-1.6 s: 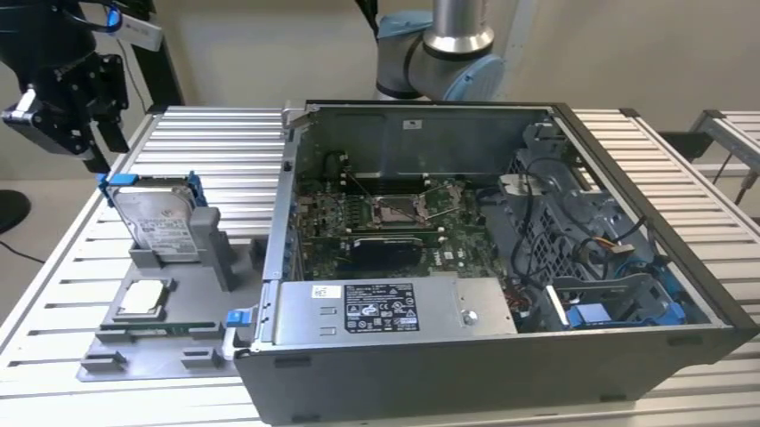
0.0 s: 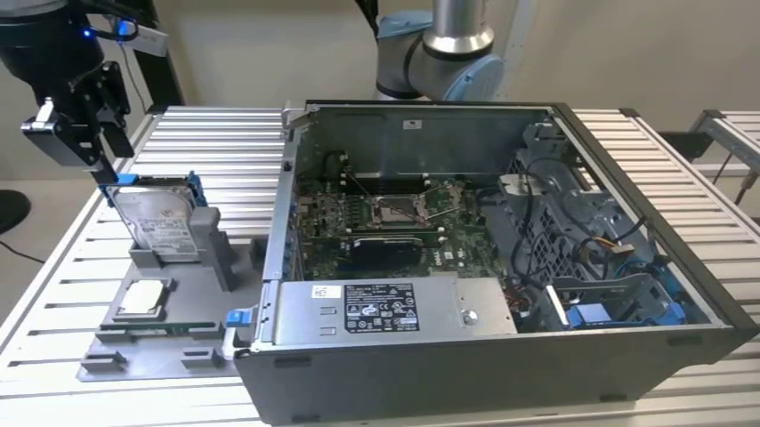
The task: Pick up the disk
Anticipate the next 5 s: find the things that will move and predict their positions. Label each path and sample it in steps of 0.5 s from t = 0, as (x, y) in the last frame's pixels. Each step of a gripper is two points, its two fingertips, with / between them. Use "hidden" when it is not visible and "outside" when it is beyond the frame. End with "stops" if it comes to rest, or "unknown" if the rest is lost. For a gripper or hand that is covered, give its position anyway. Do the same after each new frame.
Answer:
black two-finger gripper: (109, 180)/(125, 155) (112, 185)/(128, 159) (114, 186)/(131, 159) (115, 192)/(134, 162) (118, 198)/(136, 166) (121, 204)/(139, 171) (124, 209)/(142, 178) (127, 214)/(144, 184) (130, 218)/(146, 188) stops

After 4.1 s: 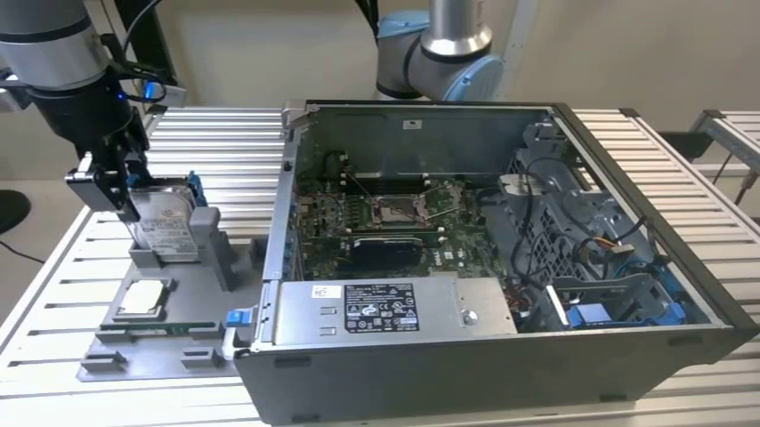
black two-finger gripper: (131, 219)/(146, 189) (131, 220)/(147, 190) (132, 220)/(147, 192) (133, 219)/(146, 195) (135, 217)/(144, 199) (138, 216)/(142, 204) stops

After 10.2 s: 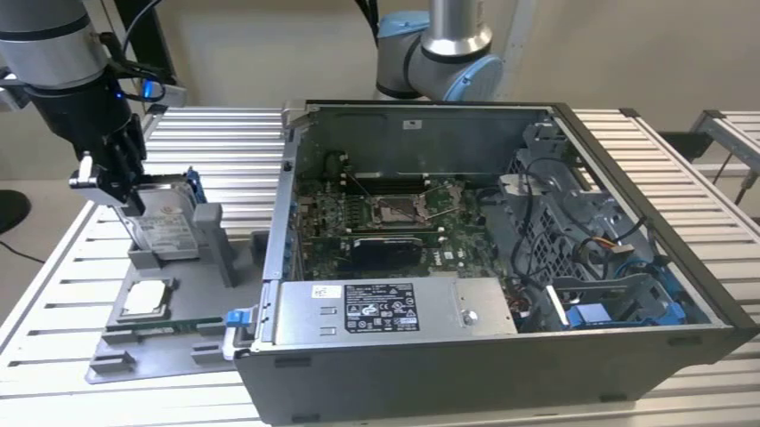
hard disk in blue caddy: (160, 215) (158, 208) (155, 201) (152, 194) (148, 184) (143, 170) (137, 155) (129, 138) (120, 119) (110, 98) (103, 85)
black two-finger gripper: (135, 213)/(140, 204) (131, 205)/(136, 196) (126, 197)/(131, 188) (121, 189)/(126, 179) (115, 178)/(120, 168) (106, 163)/(112, 153) (98, 145)/(104, 135) (88, 126)/(94, 117) (77, 107)/(83, 98) (65, 85)/(71, 76) (57, 72)/(64, 63)

